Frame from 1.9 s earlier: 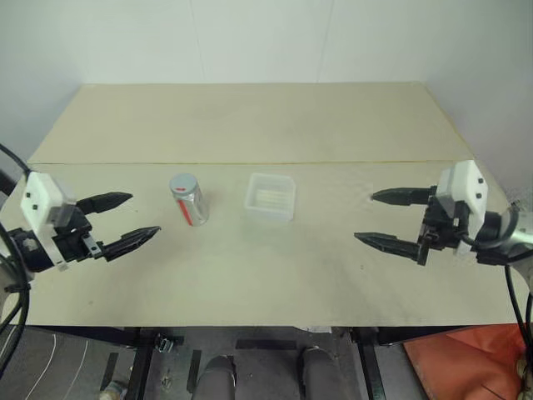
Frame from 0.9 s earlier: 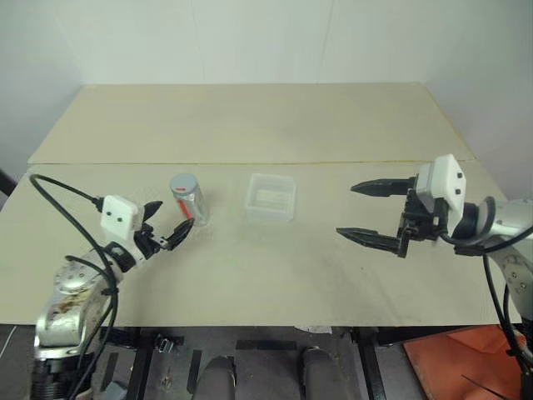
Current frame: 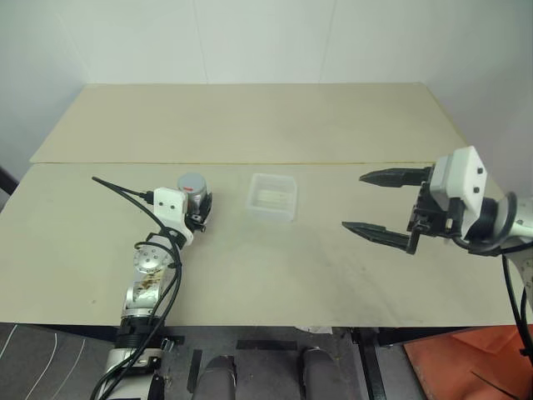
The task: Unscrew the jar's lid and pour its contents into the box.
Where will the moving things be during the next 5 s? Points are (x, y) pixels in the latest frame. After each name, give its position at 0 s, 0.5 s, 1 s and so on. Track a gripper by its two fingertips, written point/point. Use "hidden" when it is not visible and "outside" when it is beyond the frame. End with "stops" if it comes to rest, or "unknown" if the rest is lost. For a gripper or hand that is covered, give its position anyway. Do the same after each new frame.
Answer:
silver jar with red stripe: (196, 201) (211, 186) (251, 185) (261, 187) (258, 198) (254, 203) (250, 193) (249, 191) (246, 191) (241, 194) (247, 194)
grey lid with red mark: (192, 183) (205, 162) (250, 157) (262, 159) (258, 170) (253, 175) (249, 167) (248, 165) (244, 164) (238, 168) (245, 168)
left gripper: (182, 188)/(212, 193) (210, 172)/(232, 185) (263, 172)/(272, 192) (275, 174)/(283, 196) (273, 188)/(279, 211) (270, 195)/(274, 218) (265, 182)/(272, 204) (263, 178)/(271, 200) (260, 179)/(268, 201) (254, 183)/(261, 204) (261, 183)/(268, 205)
right gripper: (359, 178)/(341, 223) (321, 163)/(304, 208) (275, 137)/(253, 175) (258, 144)/(242, 171) (244, 156)/(245, 189) (241, 157)/(251, 201) (256, 144)/(243, 185) (246, 139)/(223, 176) (254, 140)/(231, 174) (285, 138)/(261, 171) (252, 139)/(227, 175)

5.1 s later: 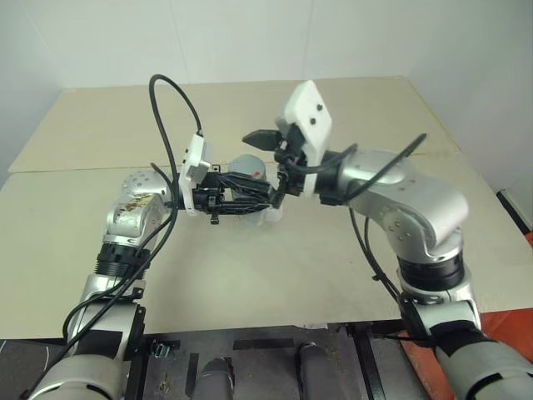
silver jar with red stripe: (249, 194) (248, 189) (237, 188) (244, 190) (250, 192) (246, 191) (242, 190) (244, 190) (249, 189) stops
grey lid with red mark: (247, 168) (247, 163) (234, 162) (242, 164) (248, 165) (244, 165) (240, 164) (242, 164) (247, 163) stops
left gripper: (263, 182)/(271, 205) (262, 177)/(269, 199) (251, 177)/(258, 198) (258, 178)/(266, 201) (264, 180)/(272, 202) (260, 180)/(268, 202) (256, 179)/(264, 202) (258, 179)/(266, 201) (264, 177)/(271, 200) stops
right gripper: (242, 139)/(217, 176) (246, 138)/(221, 172) (297, 124)/(270, 152) (281, 134)/(257, 168) (241, 139)/(219, 175) (264, 136)/(240, 170) (286, 133)/(261, 165) (283, 132)/(260, 170) (249, 138)/(225, 174) (243, 141)/(222, 172) (240, 144)/(224, 169)

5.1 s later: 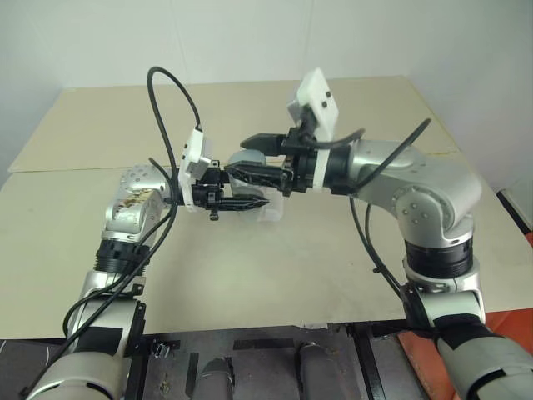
silver jar with red stripe: (248, 189) (219, 177) (207, 157) (222, 143) (271, 137) (261, 140) (228, 127) (241, 131) (254, 135) (270, 148) (235, 104)
grey lid with red mark: (247, 162) (317, 172) (347, 218) (353, 227) (361, 229) (361, 229) (358, 227) (359, 228) (361, 229) (358, 228) (356, 227)
left gripper: (262, 178)/(270, 201) (232, 167)/(241, 187) (215, 147)/(227, 164) (226, 133)/(235, 149) (290, 135)/(276, 143) (277, 135)/(268, 144) (222, 113)/(242, 136) (247, 122)/(252, 139) (273, 131)/(262, 142) (288, 148)/(275, 153) (242, 90)/(247, 114)
right gripper: (240, 144)/(224, 168) (314, 156)/(293, 168) (346, 187)/(323, 200) (344, 174)/(319, 193) (322, 178)/(302, 200) (326, 167)/(304, 189) (326, 169)/(303, 191) (324, 170)/(302, 192) (321, 171)/(301, 194) (323, 169)/(300, 193) (327, 167)/(304, 188)

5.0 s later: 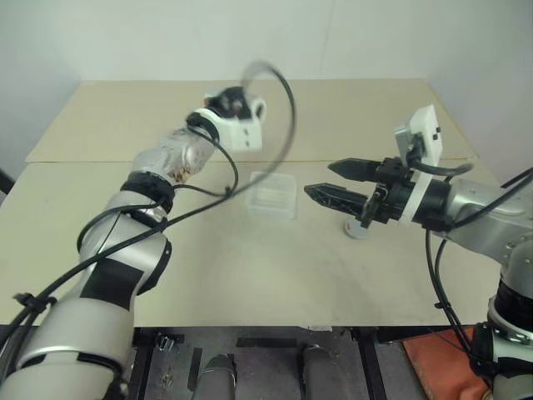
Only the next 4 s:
silver jar with red stripe: (235, 104) (227, 112) (224, 124) (257, 131) (257, 135) (224, 134) (214, 162) (215, 181) (214, 185)
left gripper: (242, 90)/(247, 114) (227, 97)/(240, 119) (232, 109)/(237, 133) (274, 127)/(263, 137) (274, 130)/(263, 141) (229, 123)/(237, 140) (203, 153)/(230, 161) (199, 179)/(226, 188) (191, 200)/(217, 219)
right gripper: (327, 167)/(304, 188) (327, 166)/(304, 189) (325, 167)/(303, 191) (325, 161)/(300, 184) (327, 160)/(301, 182) (328, 162)/(305, 185) (330, 164)/(307, 187) (332, 169)/(310, 193) (335, 182)/(314, 206)

